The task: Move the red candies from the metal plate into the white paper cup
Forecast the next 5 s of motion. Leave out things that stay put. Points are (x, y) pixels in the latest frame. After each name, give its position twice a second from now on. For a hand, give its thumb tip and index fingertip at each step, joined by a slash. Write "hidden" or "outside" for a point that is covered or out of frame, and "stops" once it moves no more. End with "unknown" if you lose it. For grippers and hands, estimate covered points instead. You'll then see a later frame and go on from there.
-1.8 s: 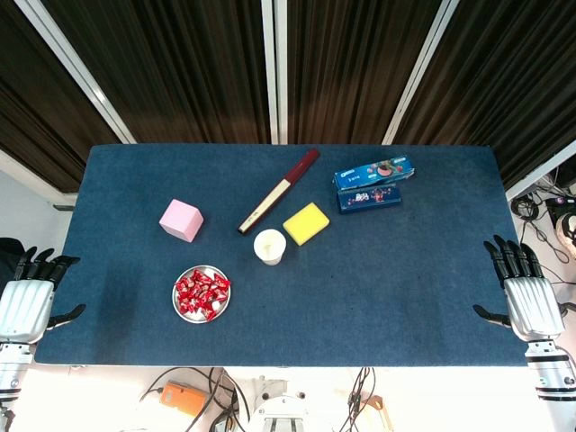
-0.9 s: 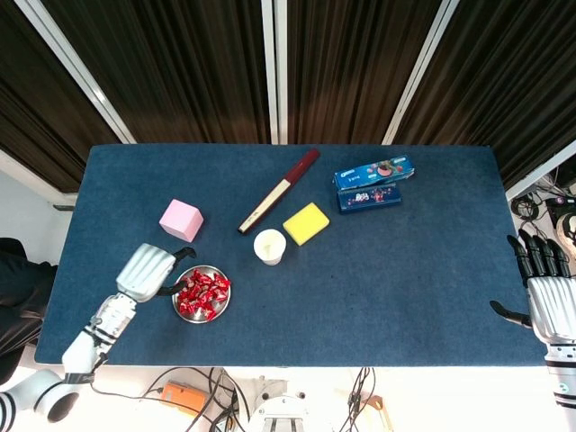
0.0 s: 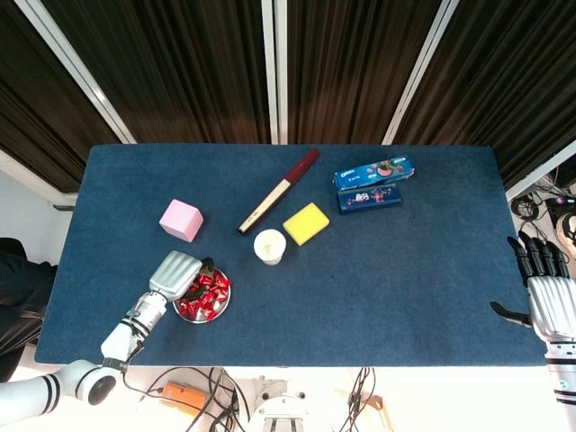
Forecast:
round metal plate: (202, 294) (202, 294) (202, 294) (202, 294) (202, 294) (202, 294) (198, 296) (192, 299) (187, 303) stops
red wrapped candy: (205, 280) (204, 270) (234, 254) (263, 241) (271, 252) stops
red wrapped candy: (220, 282) (220, 282) (220, 282) (220, 282) (220, 282) (220, 282) (217, 281) (207, 279) (201, 274) (230, 246) (266, 240)
red wrapped candy: (207, 287) (207, 287) (207, 287) (207, 287) (207, 287) (207, 287) (206, 288) (200, 291) (193, 296) (193, 296) hidden
red wrapped candy: (197, 277) (197, 277) hidden hidden (197, 277) hidden hidden hidden (188, 287) (188, 287) hidden
red wrapped candy: hidden hidden hidden hidden (187, 283) hidden hidden hidden hidden hidden (173, 290)
red wrapped candy: hidden hidden hidden hidden (182, 289) hidden hidden hidden hidden hidden (167, 297)
red wrapped candy: (220, 294) (220, 294) (220, 294) (220, 294) (220, 294) (220, 295) (216, 298) (211, 301) (206, 304) stops
red wrapped candy: (205, 297) (205, 297) (205, 297) (205, 297) (205, 297) (205, 297) (202, 300) (197, 304) (192, 306) (192, 306) hidden
red wrapped candy: (207, 306) (207, 306) (207, 306) (207, 306) (207, 306) (207, 306) (204, 308) (199, 311) stops
left robot hand: (205, 289)/(212, 271) (205, 277)/(210, 262) (233, 261)/(239, 247) (254, 249)/(260, 232) (218, 262)/(223, 233) (216, 290)/(222, 265) (217, 290)/(222, 272) (212, 285)/(215, 273) (208, 279)/(211, 268) (235, 256)/(238, 244) (269, 245)/(273, 229)
right robot hand: (491, 303)/(508, 238) (489, 302)/(506, 237) (493, 304)/(511, 239) (496, 306)/(516, 240) (490, 304)/(508, 237) (487, 303)/(504, 238) (490, 304)/(507, 239) (491, 305)/(508, 239) (491, 305)/(509, 239) (493, 306)/(512, 240) (502, 306)/(524, 240)

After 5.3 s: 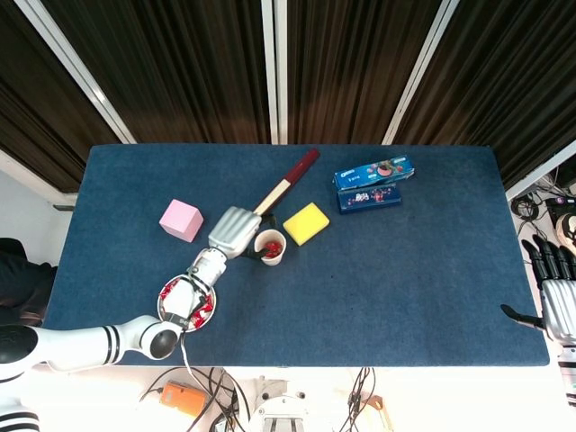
red wrapped candy: hidden (193, 296) (192, 296) (190, 295) (186, 293) (197, 282) (246, 247) (265, 239) (269, 250) stops
left robot hand: (269, 250)/(275, 226) (212, 269)/(217, 246) (197, 301)/(200, 280) (199, 305)/(200, 287) (196, 301)/(198, 288) (205, 286)/(206, 275) (253, 251)/(256, 240) (272, 244)/(274, 233) (267, 248)/(270, 219) (212, 272)/(215, 248) (192, 290)/(195, 271)
right robot hand: (501, 306)/(522, 240) (498, 300)/(517, 233) (495, 297)/(514, 231) (496, 298)/(515, 231) (495, 298)/(514, 232) (497, 300)/(516, 234) (500, 302)/(521, 237) (501, 302)/(522, 237) (502, 301)/(524, 236) (499, 300)/(519, 234) (497, 300)/(517, 234)

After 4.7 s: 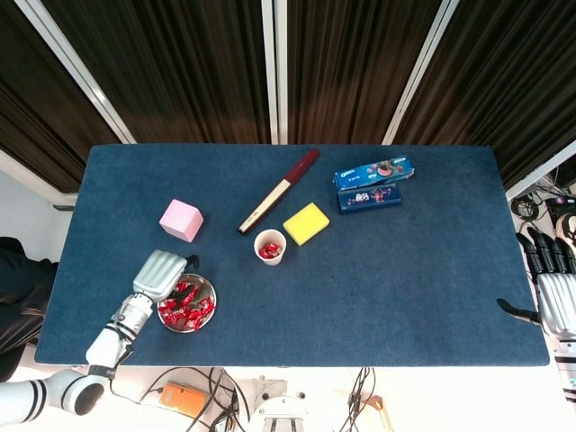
red wrapped candy: (189, 290) (189, 289) (189, 285) (206, 265) (249, 245) (269, 244) stops
red wrapped candy: (173, 290) hidden hidden (173, 290) hidden hidden (173, 290) (174, 290) (176, 291) (177, 291) (200, 266)
left robot hand: (193, 287)/(197, 266) (192, 292)/(194, 275) (190, 292)/(192, 277) (204, 272)/(207, 258) (248, 252)/(251, 238) (255, 252)/(260, 229) (209, 276)/(214, 250) (181, 298)/(182, 274) (180, 302)/(177, 280) (181, 299)/(176, 283) (199, 273)/(197, 258)

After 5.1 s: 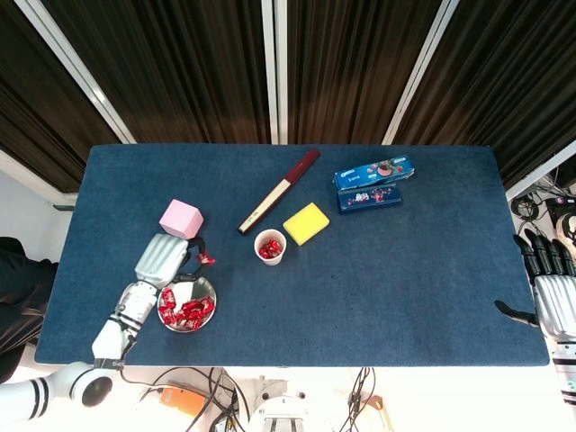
red wrapped candy: (206, 259) (260, 239) (265, 246) stops
red wrapped candy: (167, 297) hidden hidden (167, 297) (167, 297) (168, 297) (170, 295) (178, 291) (226, 251) (261, 242) (268, 246)
left robot hand: (203, 266)/(203, 252) (261, 246)/(260, 232) (254, 251)/(256, 226) (192, 280)/(194, 257) (166, 302)/(169, 278) (168, 304)/(172, 283) (170, 302)/(174, 283) (173, 296)/(176, 283) (223, 258)/(225, 244) (250, 250)/(255, 235) (213, 262)/(219, 239)

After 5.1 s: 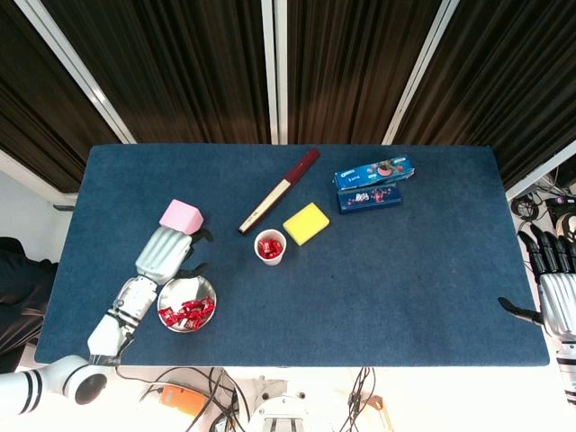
red wrapped candy: (206, 304) (206, 304) (206, 304) (205, 304) (203, 292) (245, 250) (265, 244) (272, 243) stops
left robot hand: (206, 265)/(212, 240) (208, 312)/(215, 288) (206, 316)/(212, 293) (203, 314)/(203, 296) (203, 298)/(201, 285) (245, 257)/(242, 244) (266, 251)/(267, 237) (231, 263)/(233, 247) (204, 289)/(207, 272) (189, 305)/(191, 287) (188, 304)/(188, 288)

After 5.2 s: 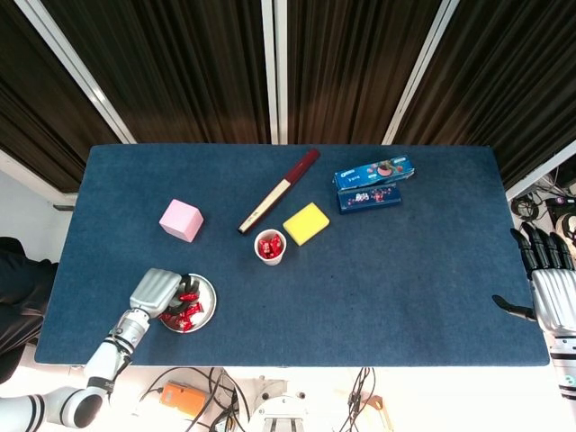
red wrapped candy: (188, 296) (213, 274) (254, 243) (263, 245) stops
red wrapped candy: (194, 309) (194, 309) (194, 309) (194, 309) (194, 309) (194, 309) (195, 309) (196, 302) (207, 273) (259, 242) (268, 241)
left robot hand: (188, 303)/(188, 289) (211, 283)/(211, 268) (248, 255)/(251, 238) (260, 256)/(261, 231) (222, 278)/(224, 250) (209, 311)/(208, 286) (203, 316)/(199, 294) (196, 312)/(192, 293) (207, 281)/(203, 267) (257, 251)/(257, 236) (265, 250)/(266, 236)

